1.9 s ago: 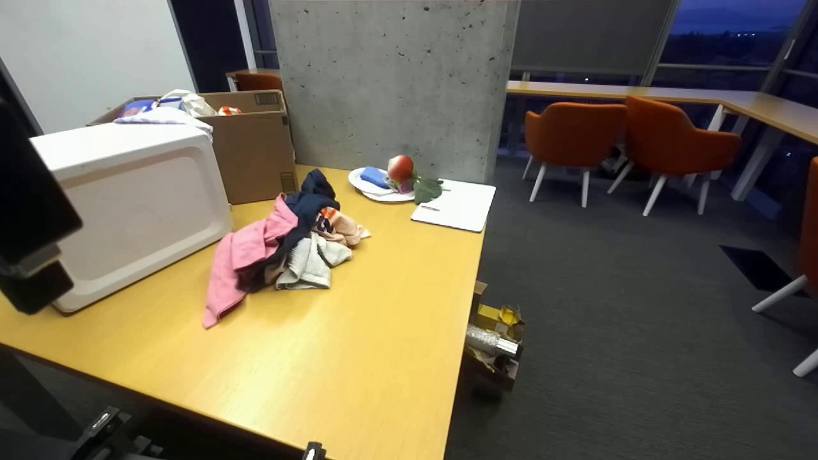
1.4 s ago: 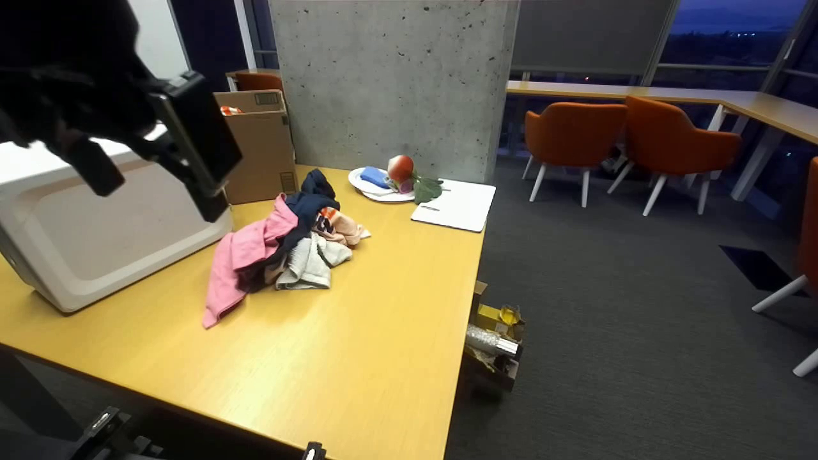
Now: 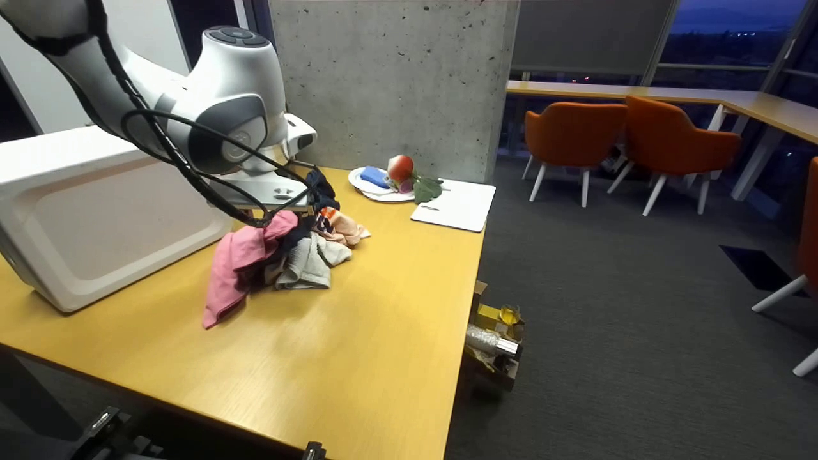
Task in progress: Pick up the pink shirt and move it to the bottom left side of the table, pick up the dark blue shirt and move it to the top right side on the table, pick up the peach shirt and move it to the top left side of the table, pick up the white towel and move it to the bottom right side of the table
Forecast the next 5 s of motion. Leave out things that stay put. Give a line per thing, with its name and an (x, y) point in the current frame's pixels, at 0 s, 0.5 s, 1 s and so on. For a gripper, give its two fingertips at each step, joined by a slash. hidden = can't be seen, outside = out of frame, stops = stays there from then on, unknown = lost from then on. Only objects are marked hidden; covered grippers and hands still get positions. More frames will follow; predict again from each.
pink shirt: (245, 254) (242, 256) (230, 263) (229, 268) (244, 249) (233, 186) (144, 233) (138, 321) (137, 344) stops
gripper: (299, 223)/(253, 222) (292, 212)/(249, 213) (275, 217)/(247, 218) (260, 236)/(256, 236) (258, 186)/(255, 186) (201, 116)/(198, 115) (134, 156)/(131, 155) (109, 250)/(105, 249) (143, 295)/(139, 295) (226, 257)/(191, 255) (293, 233)/(245, 229)

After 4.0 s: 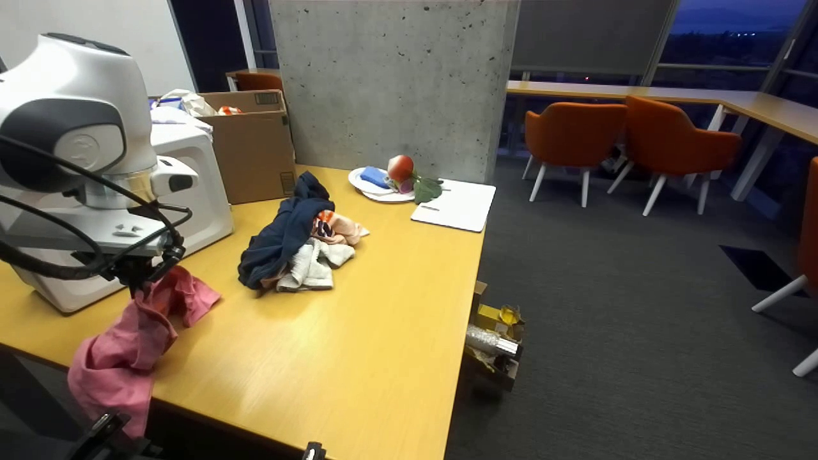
dark blue shirt: (288, 234) (288, 234) (288, 234) (288, 233) (288, 232) (288, 231) (307, 228) (342, 225) (368, 224) (368, 219) (401, 190)
peach shirt with lettering: (323, 236) (323, 236) (323, 236) (323, 236) (322, 236) (321, 235) (316, 239) (307, 247) (299, 254) (298, 256) (293, 263)
gripper: (143, 295)/(139, 295) (226, 257)/(191, 255) (293, 233)/(245, 229) (308, 246)/(271, 241) (300, 241)/(287, 240) (303, 202)/(303, 202) (327, 147)/(327, 147) (383, 66)/(383, 66) (375, 62)/(375, 62) (378, 34)/(377, 34) outside

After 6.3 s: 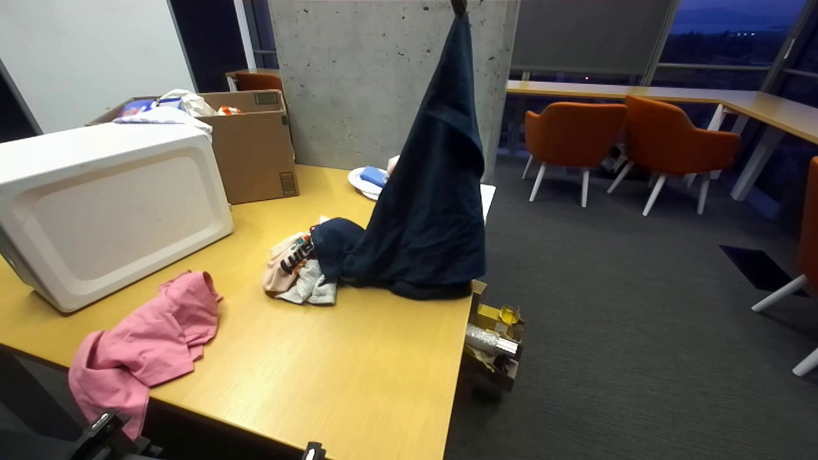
dark blue shirt: (422, 206) (410, 227) (398, 248) (394, 257) stops
peach shirt with lettering: (291, 261) (291, 261) (291, 261) (291, 261) (291, 261) (291, 261) (291, 261) (291, 263) (294, 251) (298, 227) (284, 205)
gripper: (464, 12)/(463, 12) (398, 85)/(398, 85) (392, 181)/(392, 181) (401, 254)/(401, 254) (403, 237)/(385, 235) (345, 206)/(309, 198) (308, 239)/(279, 227) (310, 266)/(291, 257) (303, 259)/(300, 258) (302, 212)/(301, 211) (297, 138)/(296, 138)

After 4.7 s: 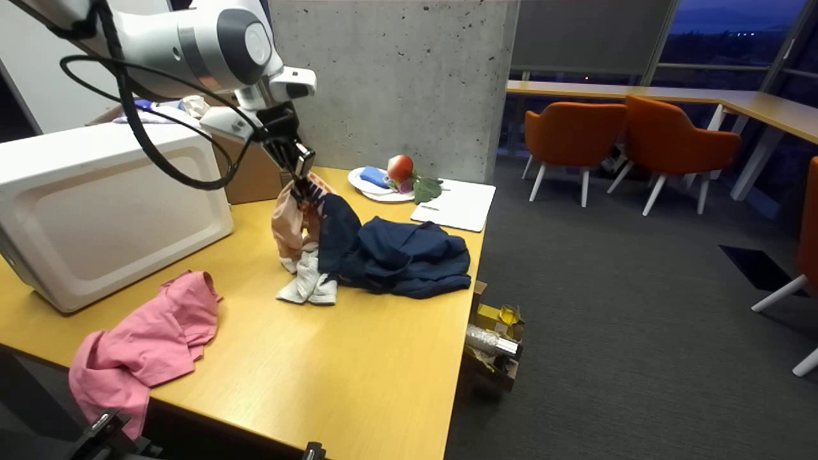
peach shirt with lettering: (299, 218) (276, 199) (253, 179) (240, 182) (241, 220) (238, 234) stops
gripper: (305, 186)/(304, 186) (284, 122)/(283, 122) (232, 101)/(231, 100) (224, 123)/(223, 122) (222, 184)/(221, 183) (222, 202)/(211, 198) (241, 178)/(214, 168) (250, 210)/(221, 201) (287, 276)/(257, 266) (319, 297)/(287, 288) (332, 302)/(302, 293)

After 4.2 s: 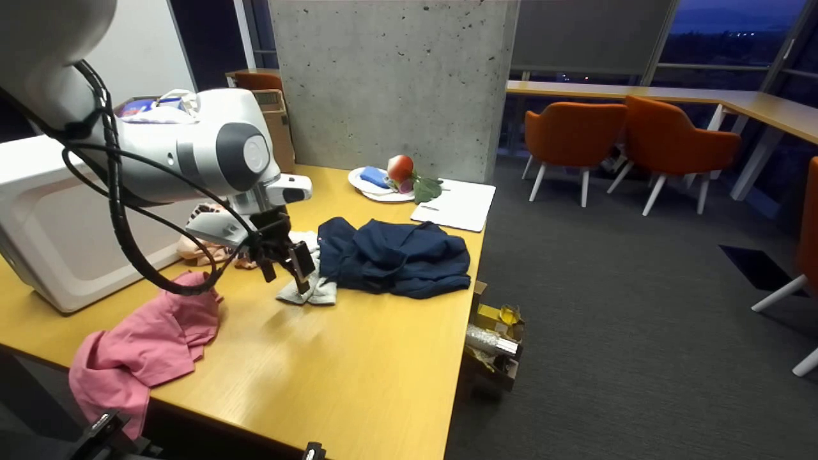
white towel: (307, 271) (309, 271) (311, 271) (317, 267) (323, 264) (328, 273) (332, 291) (336, 327) (347, 304) (349, 301) (331, 330)
gripper: (304, 290)/(273, 280) (325, 301)/(293, 292) (331, 300)/(308, 293) (325, 292)/(319, 290) (336, 249)/(334, 248) (343, 190)/(340, 190) (327, 217)/(325, 216) (324, 279)/(321, 277) (336, 203)/(333, 202) (330, 197)/(327, 196) (317, 243)/(314, 241)

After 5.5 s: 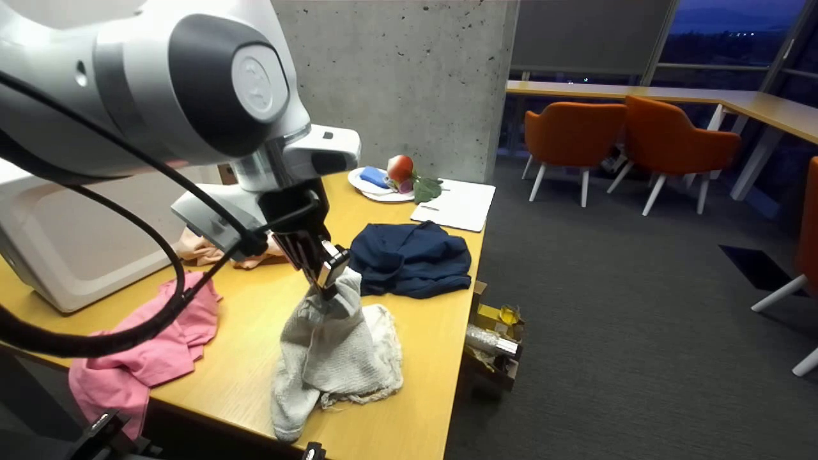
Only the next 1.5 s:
gripper: (330, 296)/(328, 294) (324, 339)/(322, 338) (331, 347)/(319, 338) (335, 296)/(303, 276)

